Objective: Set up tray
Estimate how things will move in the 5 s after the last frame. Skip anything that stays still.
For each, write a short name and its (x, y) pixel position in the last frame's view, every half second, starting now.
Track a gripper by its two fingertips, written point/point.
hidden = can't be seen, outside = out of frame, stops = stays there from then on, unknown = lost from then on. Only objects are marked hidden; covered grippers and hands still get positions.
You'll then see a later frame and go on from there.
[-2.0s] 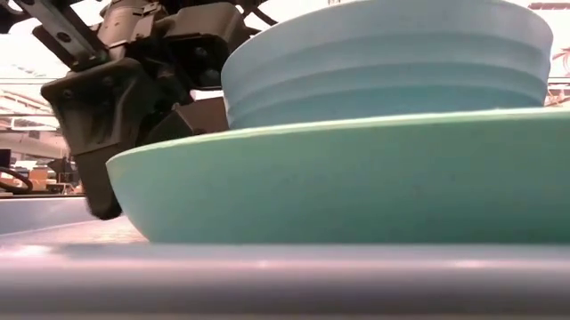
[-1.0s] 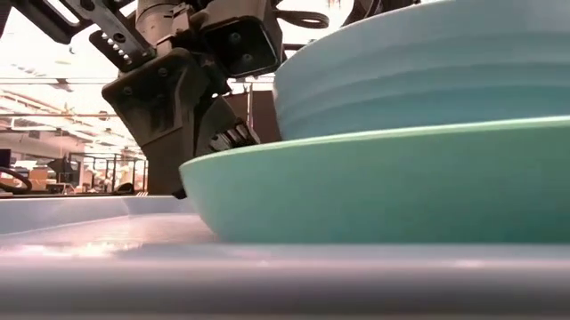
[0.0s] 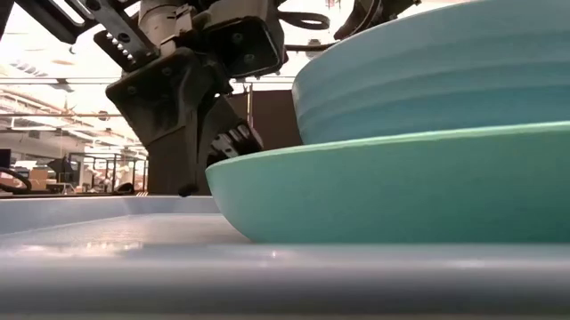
green plate: (435, 185) (446, 187) (454, 189) stops
blue ribbed bowl: (458, 102) (464, 105) (470, 108) stops
robot's left gripper: (190, 182)/(190, 182) (218, 185)/(218, 185) (201, 191)/(200, 190) (194, 91)/(193, 90) (168, 63)/(168, 62) (127, 85)/(127, 85) (77, 105)/(77, 105) (10, 150)/(9, 149) outside outside outside
robot's right gripper: (336, 40)/(341, 42) (336, 40)/(341, 42) (337, 42)/(341, 44) (337, 38)/(341, 40) (341, 9)/(344, 14) (338, 21)/(339, 29) (340, 45)/(341, 53) (337, 51)/(337, 60) (331, 49)/(331, 58) stops

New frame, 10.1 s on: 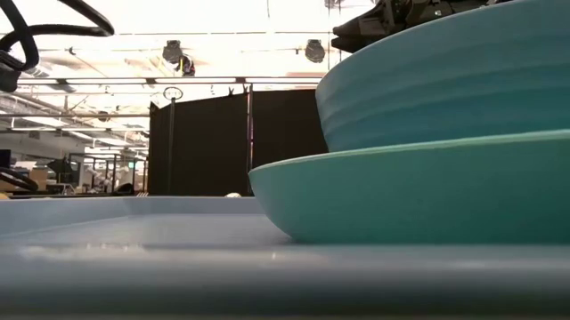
yellow cloth napkin: (3, 197) (3, 197) (3, 197) (3, 197) (3, 197) (6, 194) (15, 183) (45, 156) (88, 140) (127, 133) (95, 156)
robot's left gripper: outside outside outside outside outside outside outside (45, 102)/(45, 102) (115, 69)/(115, 69) (171, 70)/(171, 70) (74, 73)/(73, 73)

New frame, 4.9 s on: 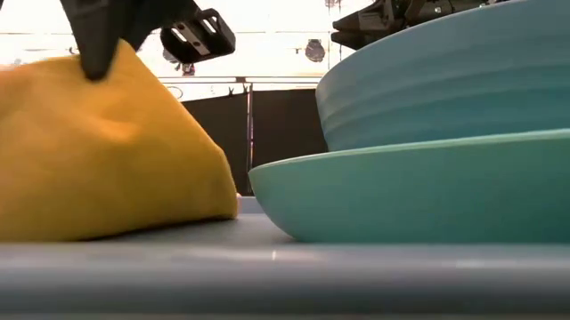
yellow cloth napkin: (96, 155) (87, 163) (85, 165) (98, 189) (120, 222) stops
robot's left gripper: (97, 79)/(96, 78) (44, 83)/(41, 82) (89, 94)/(52, 73) (152, 87)/(127, 68) (177, 73)/(156, 55) outside (196, 27)/(192, 22) (187, 69)/(184, 65) (189, 72)/(187, 68) (185, 79)/(182, 76) (185, 79)/(182, 76)
robot's right gripper: (331, 30)/(329, 40) (331, 27)/(329, 37) (331, 28)/(329, 38) (332, 24)/(329, 35) (333, 22)/(330, 32) (347, 8)/(343, 18) (383, 45)/(385, 52) (420, 108)/(425, 111) (465, 160)/(469, 160) (472, 184)/(479, 185) (480, 203)/(488, 202)

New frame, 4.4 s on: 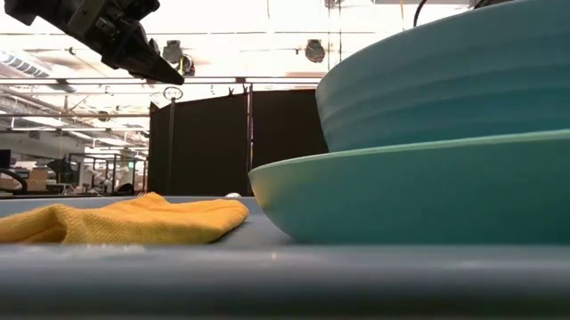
knife with yellow handle: hidden hidden hidden hidden hidden (365, 89) (332, 91) (300, 92) (267, 94) (284, 136) (298, 160)
robot's right gripper: (477, 185)/(482, 185) (477, 200)/(485, 199) (482, 217)/(491, 216) (490, 221)/(491, 221) (430, 175)/(432, 175) (364, 97)/(366, 98) (335, 110)/(336, 111) (299, 99)/(301, 102) (272, 104)/(273, 108) (294, 151)/(296, 152) (320, 164)/(322, 166)

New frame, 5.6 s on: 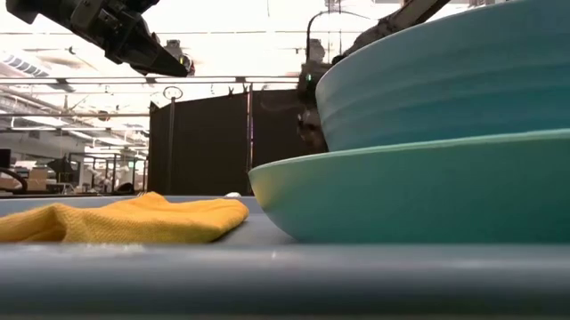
robot's left gripper: (190, 71)/(187, 68) (189, 72)/(186, 68) (192, 66)/(189, 63) (236, 111)/(237, 106) (224, 135)/(227, 130) (110, 168)/(113, 169) (49, 201)/(56, 206) (81, 186)/(97, 188) (109, 187)/(131, 183) (109, 206)/(129, 202) (96, 214)/(107, 212)
robot's right gripper: (324, 196)/(326, 197) (324, 211)/(326, 213) (296, 173)/(307, 182) (294, 34)/(300, 47) (314, 55)/(320, 62) (340, 25)/(345, 33) (342, 30)/(347, 37) (341, 27)/(346, 34) (341, 25)/(345, 33) stops

